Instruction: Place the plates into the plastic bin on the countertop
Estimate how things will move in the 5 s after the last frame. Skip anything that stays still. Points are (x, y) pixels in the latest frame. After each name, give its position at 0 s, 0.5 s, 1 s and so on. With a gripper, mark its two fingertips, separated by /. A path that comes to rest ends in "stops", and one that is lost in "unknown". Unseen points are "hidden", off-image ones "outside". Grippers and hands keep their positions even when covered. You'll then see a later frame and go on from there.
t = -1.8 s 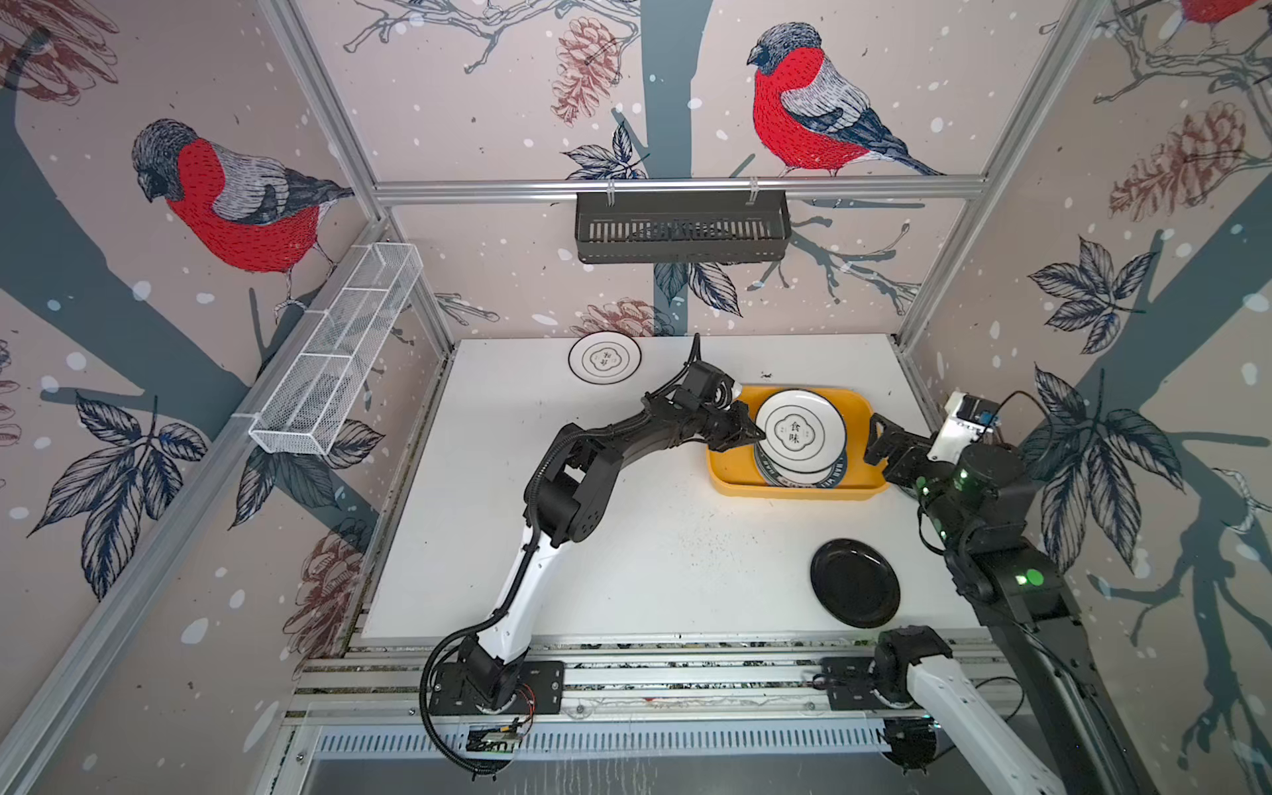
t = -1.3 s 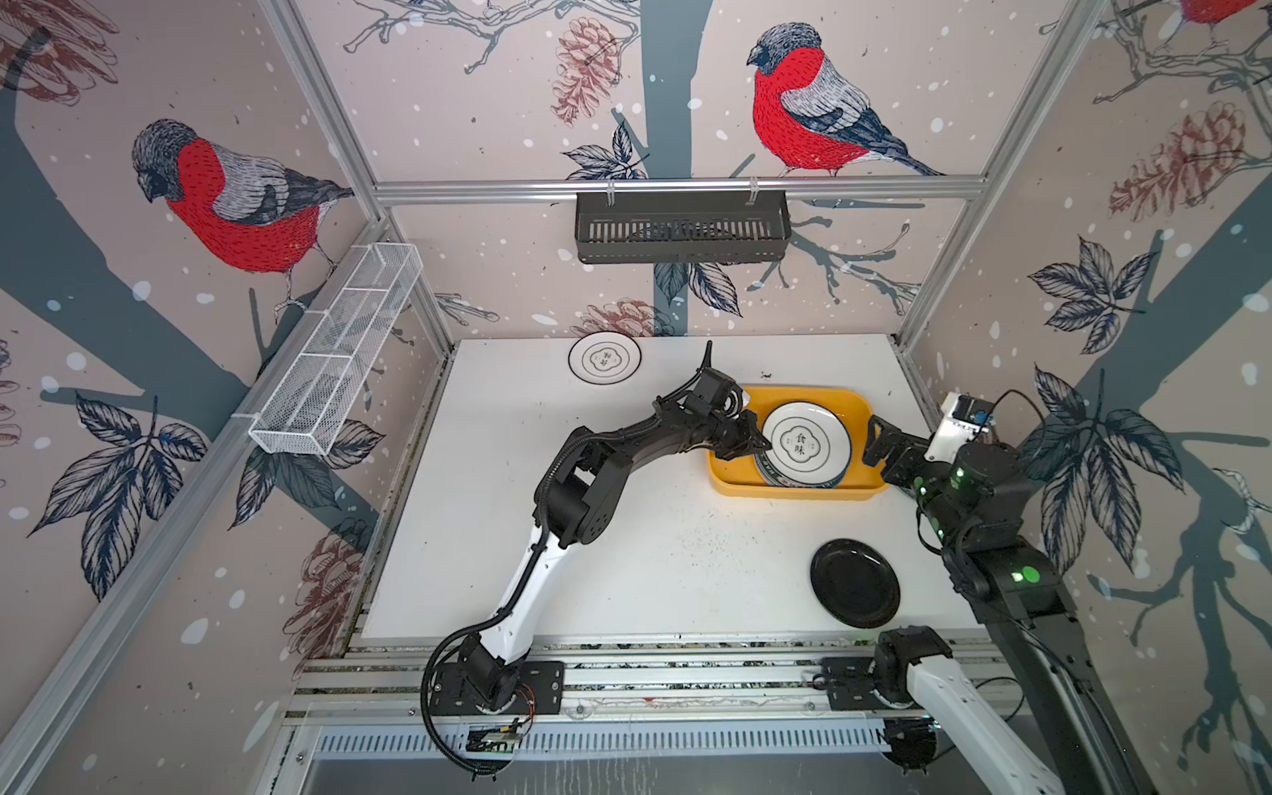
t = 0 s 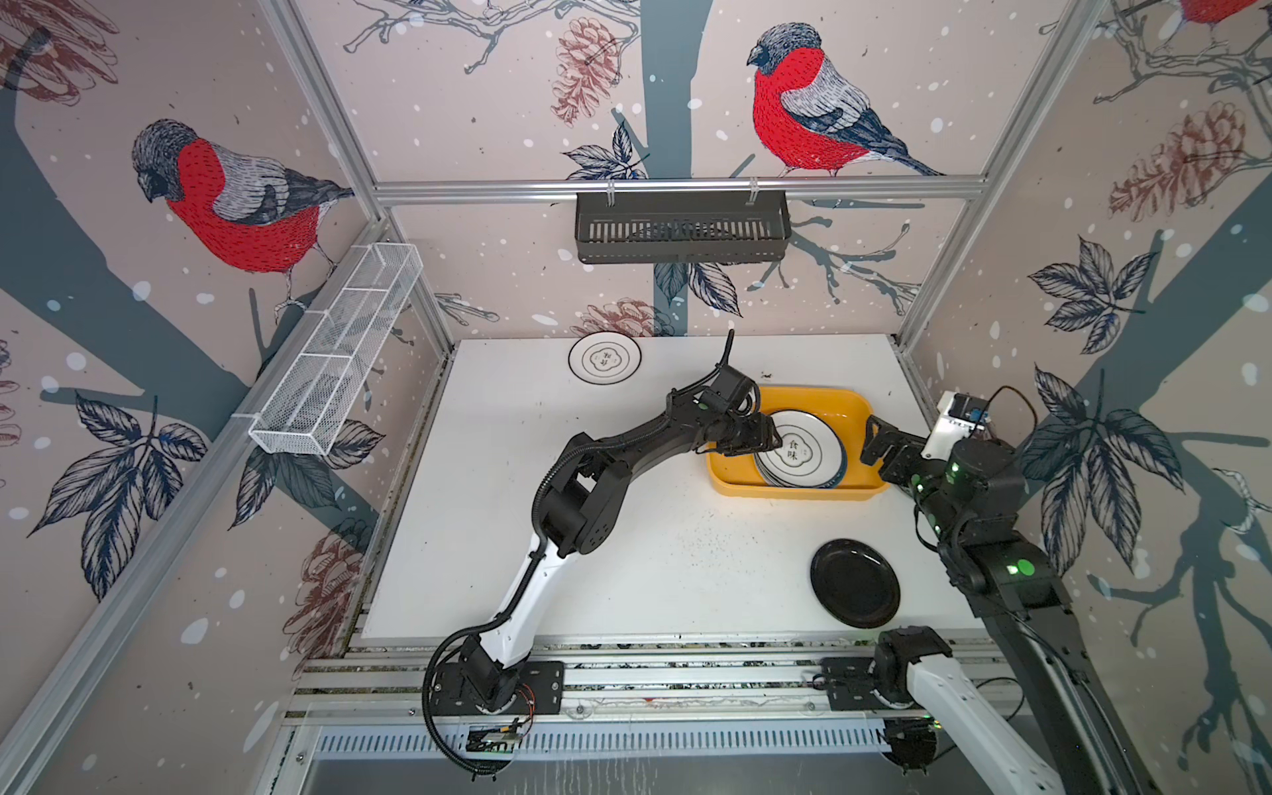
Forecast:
white plate with dark rim: (604, 358) (604, 358) (604, 358) (604, 358) (604, 358) (604, 358) (604, 358) (604, 358) (606, 363) (632, 382) (696, 382)
robot's left gripper: (757, 448)/(783, 444) (754, 443)/(787, 443) (718, 414)/(752, 413) (612, 416)/(645, 397) (574, 422)/(597, 395) (575, 409)/(591, 382) (582, 386)/(591, 370) (583, 382)/(586, 376) (582, 386)/(583, 384) (604, 401)/(605, 399) (660, 395)/(662, 394)
robot's right gripper: (871, 419)/(928, 435) (870, 419)/(927, 435) (866, 413)/(921, 430) (820, 407)/(862, 420) (715, 412)/(751, 409) (681, 411)/(720, 400) (680, 399)/(722, 391) (678, 391)/(721, 384) (691, 391)/(736, 385) (756, 394)/(806, 397) (851, 408)/(902, 429)

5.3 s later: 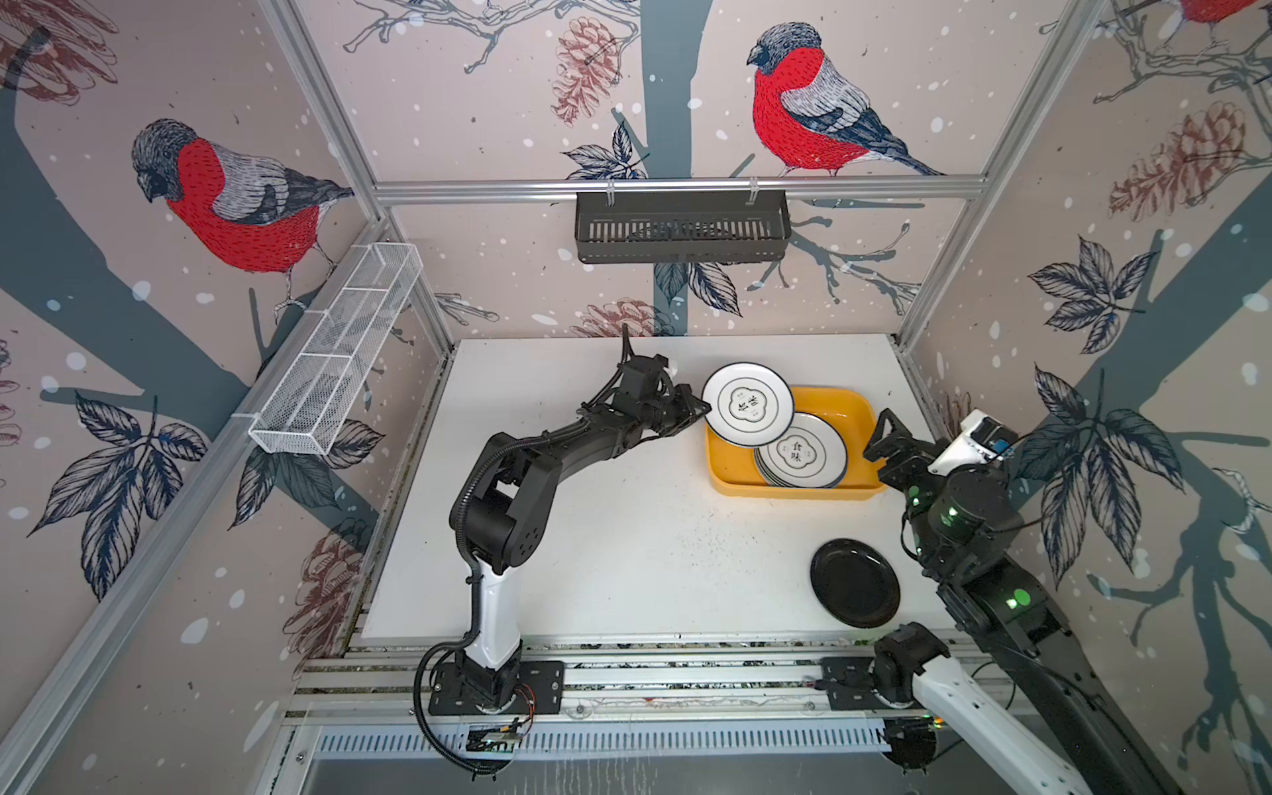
white plate with dark rim: (747, 403) (805, 437) (807, 445) stops
robot's left gripper: (710, 408)/(711, 407) (765, 432)/(767, 431) (770, 440)/(772, 439) (771, 439)/(774, 438) (770, 442)/(772, 441) (762, 444)/(780, 440) (763, 447)/(793, 445) (764, 451)/(798, 455) (747, 449)/(784, 458) (733, 437)/(775, 449) (736, 420)/(775, 434)
robot's right gripper: (883, 412)/(937, 439) (878, 421)/(932, 445) (881, 421)/(934, 445) (883, 421)/(936, 445) (882, 422)/(936, 446) (880, 423)/(933, 446) (877, 423)/(929, 446) (876, 423)/(928, 447) (875, 424)/(926, 448) (868, 422)/(915, 448) (899, 440)/(933, 480)

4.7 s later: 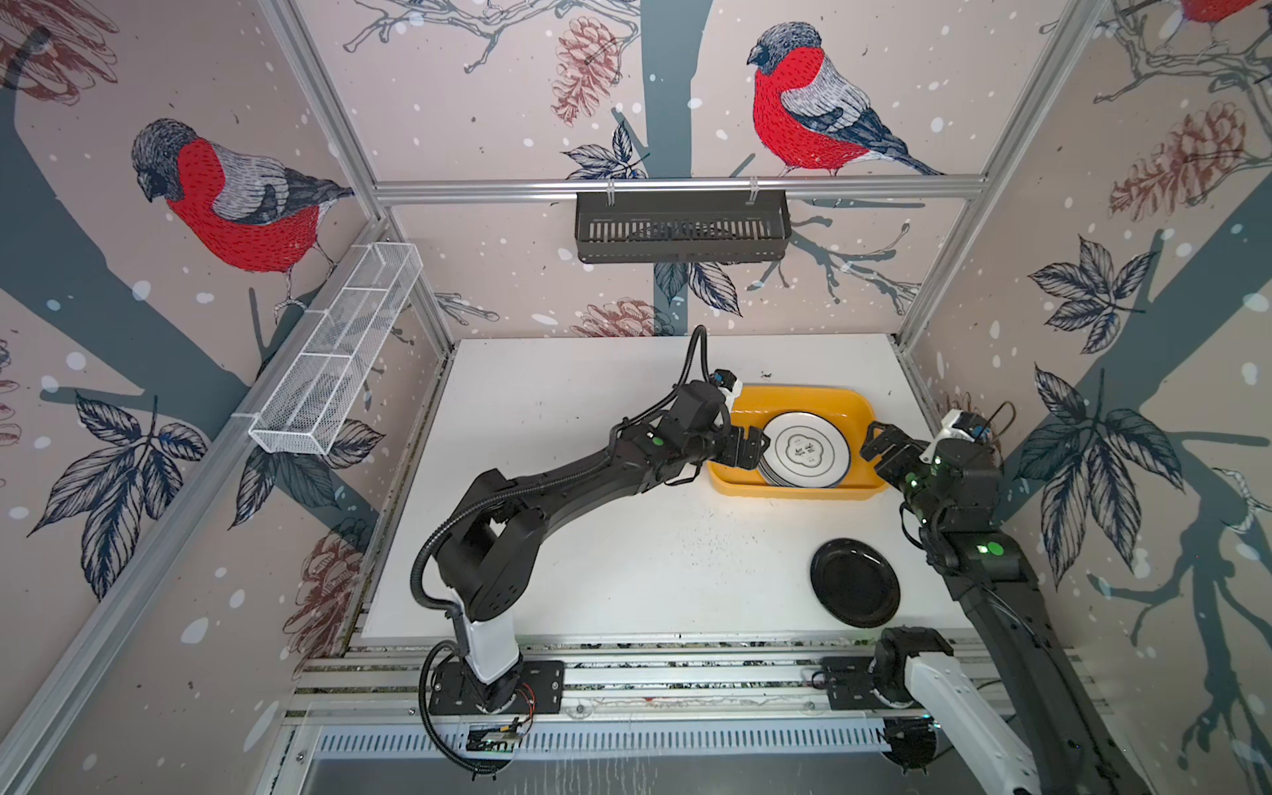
robot's right gripper: (873, 425)/(916, 457) (912, 456)/(938, 501) (931, 479)/(942, 528) (926, 488)/(928, 536) (929, 476)/(927, 519) (929, 472)/(926, 510) (925, 475)/(923, 508) (922, 482)/(921, 507) (917, 495)/(917, 506) stops

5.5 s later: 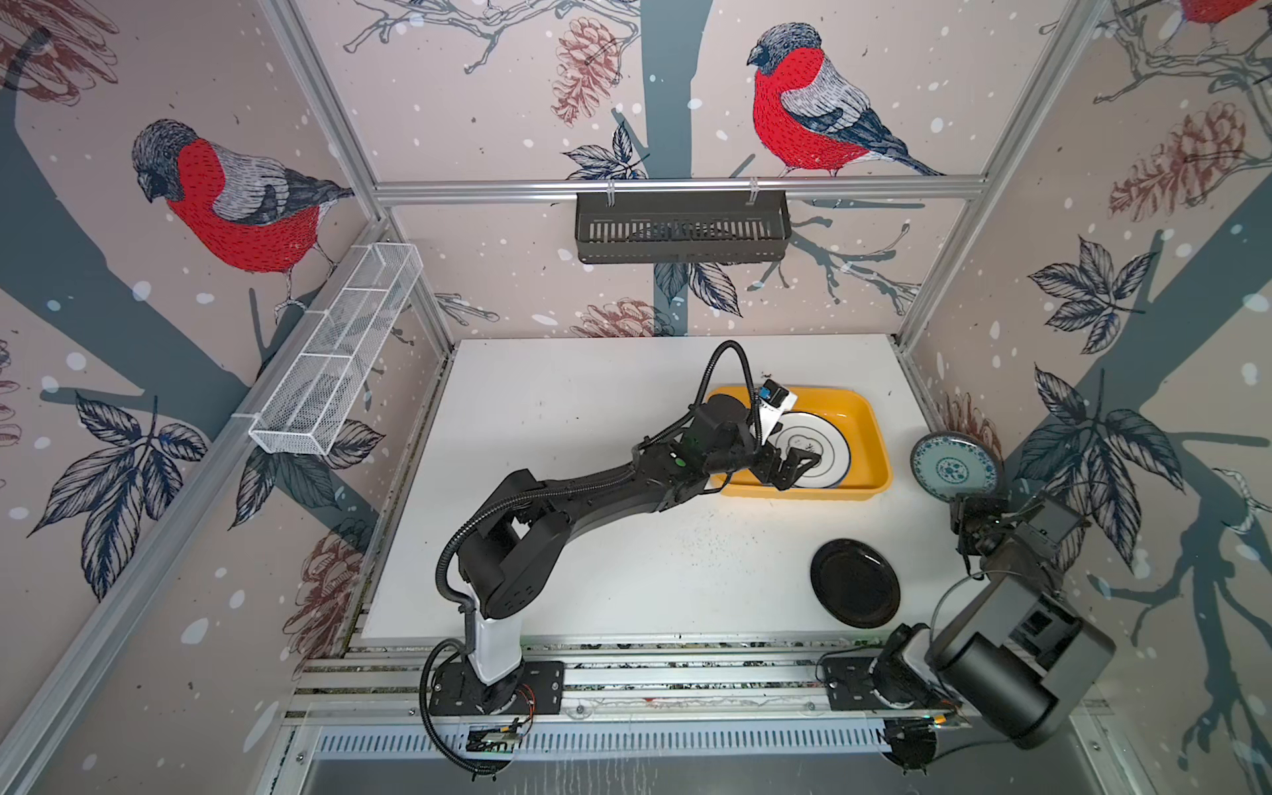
teal patterned plate: (956, 467) (926, 444) (863, 419) (824, 431) (804, 443) stops
robot's left gripper: (784, 427)/(819, 458) (804, 444)/(840, 480) (773, 439)/(814, 470) (743, 431)/(786, 456) (740, 431)/(783, 455) (739, 432)/(782, 455) (739, 433)/(781, 456) (739, 433)/(781, 456) (744, 436)/(788, 459) (759, 446)/(803, 472) (766, 473)/(810, 501)
robot's right gripper: (953, 499)/(953, 503) (953, 480)/(953, 484) (875, 450)/(876, 454) (837, 458)/(838, 461) (823, 468)/(825, 471) (820, 467)/(824, 475) (821, 453)/(834, 475) (846, 437)/(873, 471) (901, 436)/(933, 478) (939, 444)/(980, 490) (932, 447)/(973, 491)

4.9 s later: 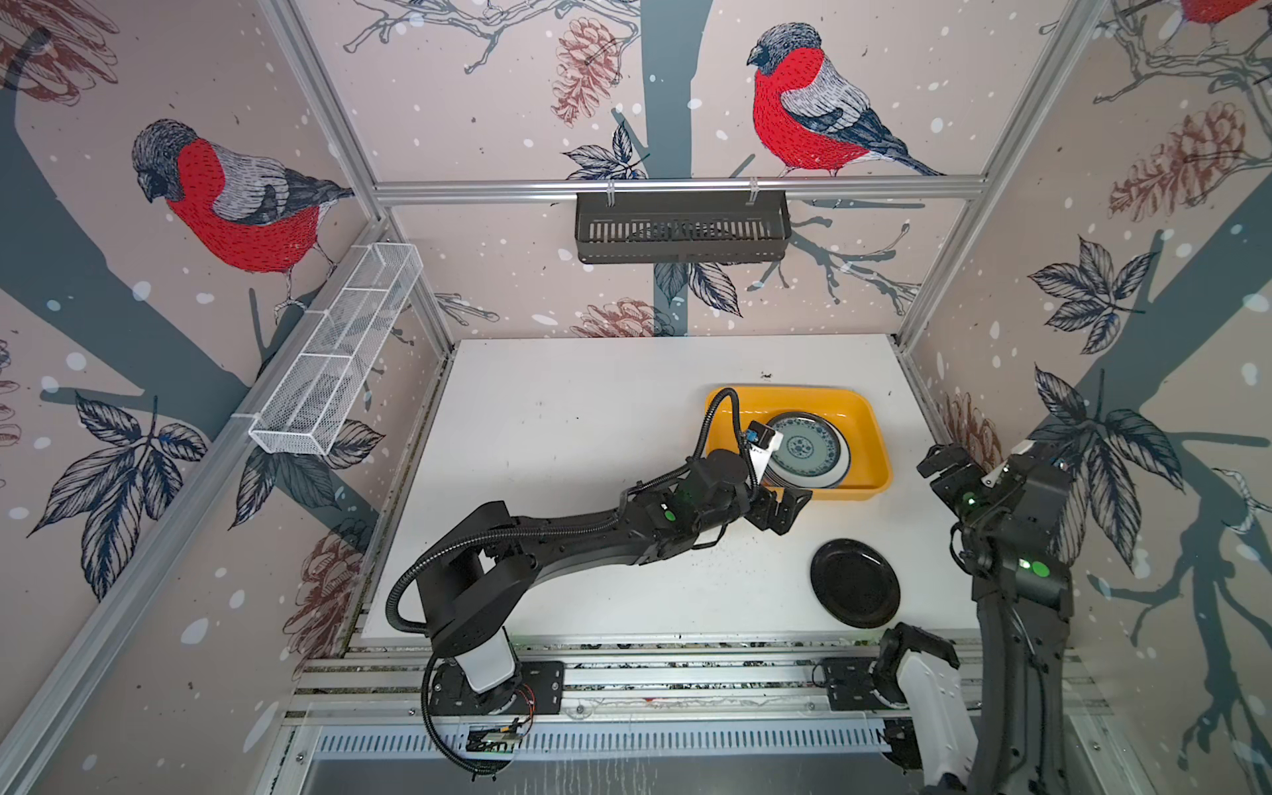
black plate: (855, 582) (855, 582) (855, 582) (855, 582) (855, 582) (855, 583) (855, 586) (855, 589) (848, 583) (834, 564) (831, 535)
robot's left gripper: (766, 466)/(810, 494) (773, 503)/(816, 531) (788, 538)/(828, 559) (804, 553)/(841, 569) (802, 556)/(836, 569) (813, 557)/(840, 567) (821, 560)/(836, 566) (821, 562)/(824, 563) (815, 562)/(818, 563) (802, 541)/(805, 542) (796, 510)/(799, 511)
robot's right gripper: (934, 447)/(975, 492) (916, 457)/(956, 496) (899, 463)/(939, 499) (907, 459)/(946, 496) (917, 458)/(958, 497) (923, 458)/(967, 498) (928, 459)/(973, 499) (929, 459)/(974, 500) (929, 459)/(974, 500) (928, 459)/(974, 501) (936, 449)/(981, 492)

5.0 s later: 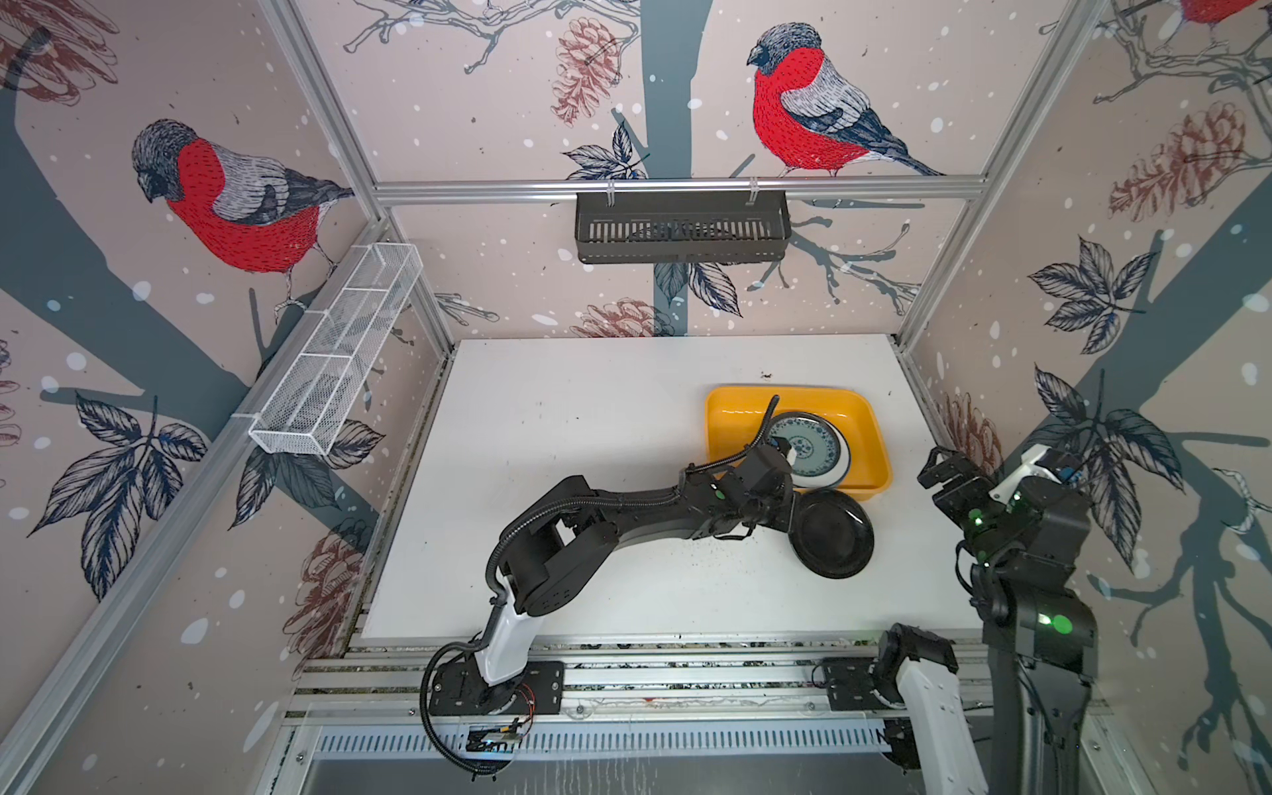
black plate: (831, 533) (820, 505) (802, 472) (782, 448) (788, 435) (796, 434) (801, 436) stops
robot's left gripper: (796, 508)/(799, 509) (786, 481)/(789, 482) (766, 452)/(769, 452) (744, 436)/(747, 436) (754, 423)/(756, 422) (766, 420)/(769, 419) (771, 425)/(773, 425) (773, 427)/(775, 427) (773, 431)/(776, 431) stops
robot's right gripper: (936, 449)/(981, 492) (930, 441)/(973, 481) (891, 420)/(930, 448) (826, 414)/(865, 430) (796, 407)/(839, 419) (798, 407)/(842, 418) (807, 399)/(853, 411) (817, 398)/(864, 410) stops

